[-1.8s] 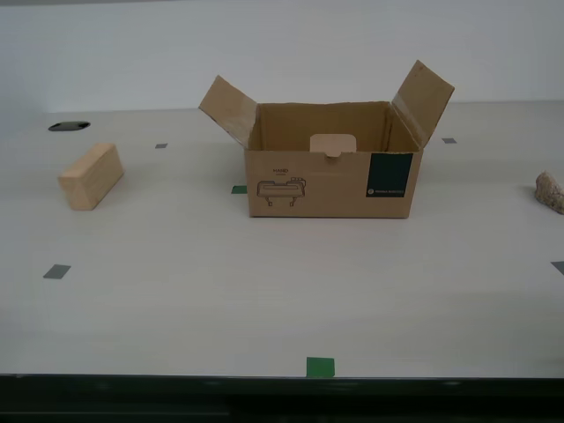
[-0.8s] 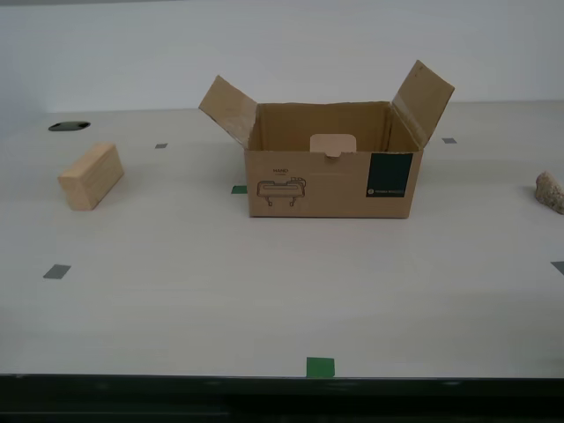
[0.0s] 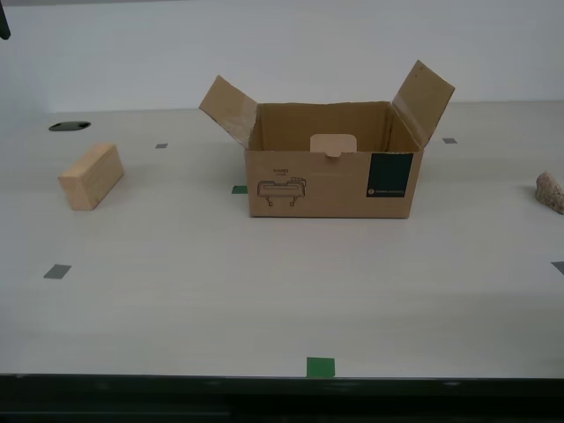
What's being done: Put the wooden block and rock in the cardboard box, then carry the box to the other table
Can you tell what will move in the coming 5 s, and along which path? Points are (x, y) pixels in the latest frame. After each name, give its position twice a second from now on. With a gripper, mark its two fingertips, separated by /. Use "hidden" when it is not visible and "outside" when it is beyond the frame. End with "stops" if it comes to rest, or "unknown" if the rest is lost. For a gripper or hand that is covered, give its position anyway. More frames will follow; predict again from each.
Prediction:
left gripper: (0, 40)/(7, 38) (0, 59)/(29, 57) (0, 57)/(32, 56) (0, 56)/(34, 54) (0, 55)/(35, 53) (0, 55)/(35, 53) (0, 54)/(36, 52) (0, 54)/(36, 52) (0, 54)/(35, 52) (7, 88)/(62, 87) (36, 133)/(93, 132)
right gripper: outside outside outside outside outside outside outside outside (561, 135)/(562, 134) (557, 142)/(562, 141) (555, 146)/(562, 145)

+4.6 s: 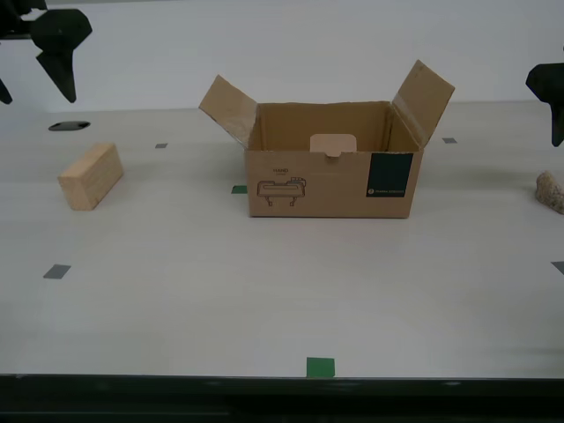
left gripper: (10, 102)/(73, 101) (46, 145)/(102, 144) (69, 152)/(118, 152) (74, 170)/(123, 171) (75, 177)/(127, 180) (74, 178)/(126, 181) stops
right gripper: (555, 145)/(562, 145) (555, 146)/(562, 145) (552, 145)/(562, 145) (552, 145)/(562, 144) (547, 149)/(562, 148) (532, 167)/(562, 166) (528, 177)/(562, 175) (524, 187)/(562, 184) (530, 191)/(562, 185) (528, 197)/(562, 189) (528, 197)/(562, 189)

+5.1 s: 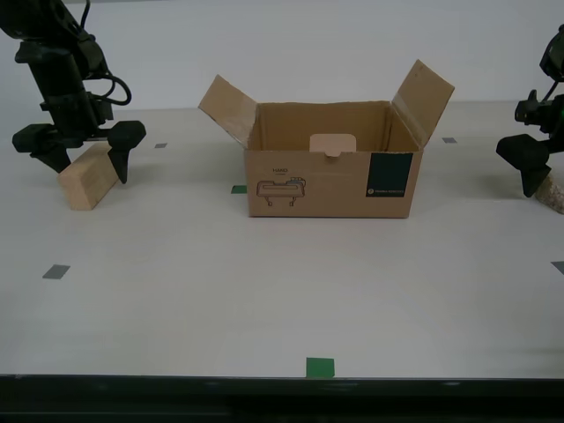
wooden block: (91, 176) (91, 176) (91, 176) (91, 176) (91, 176) (91, 176) (91, 176) (92, 177) (93, 177) (91, 165) (81, 127)
speckled rock: (552, 194) (552, 194) (552, 194) (552, 194) (552, 194) (552, 194) (552, 194) (553, 194) (554, 195) (559, 180) hidden
left gripper: (70, 180)/(124, 183) (68, 186)/(123, 190) (67, 188)/(124, 192) (67, 190)/(124, 193) (67, 190)/(124, 194) (67, 190)/(124, 195) (69, 190)/(121, 195) (73, 190)/(117, 195) (77, 190)/(112, 195) (76, 176)/(110, 182) (63, 139)/(101, 145)
right gripper: (528, 197)/(562, 189) (529, 197)/(562, 189) (529, 196)/(562, 188) (530, 196)/(562, 188) (530, 199)/(562, 191) (530, 202)/(562, 194) (532, 202)/(562, 194) (536, 202)/(562, 195) (539, 202)/(562, 196) (546, 186)/(562, 180) (559, 148)/(562, 143)

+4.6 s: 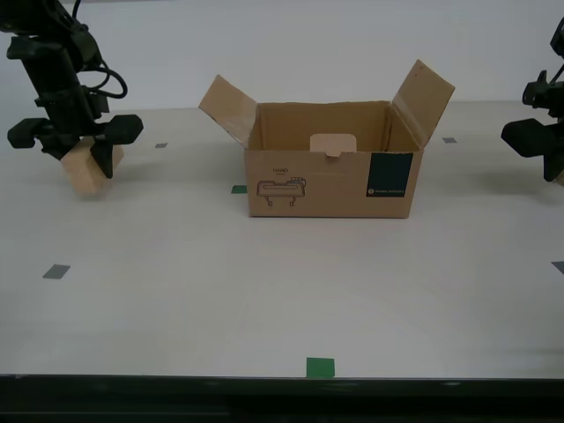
wooden block: (91, 161) (78, 116) (75, 84) (72, 52) (77, 23) (109, 4) hidden hidden hidden hidden (268, 6)
left gripper: (75, 172)/(110, 178) (60, 129)/(98, 135) (57, 97)/(97, 103) (54, 65)/(97, 72) (51, 41)/(96, 47) outside outside outside outside outside outside
right gripper: (548, 181)/(562, 175) (562, 138)/(562, 133) (562, 112)/(562, 106) (562, 85)/(562, 79) (562, 63)/(562, 58) outside outside outside outside outside outside

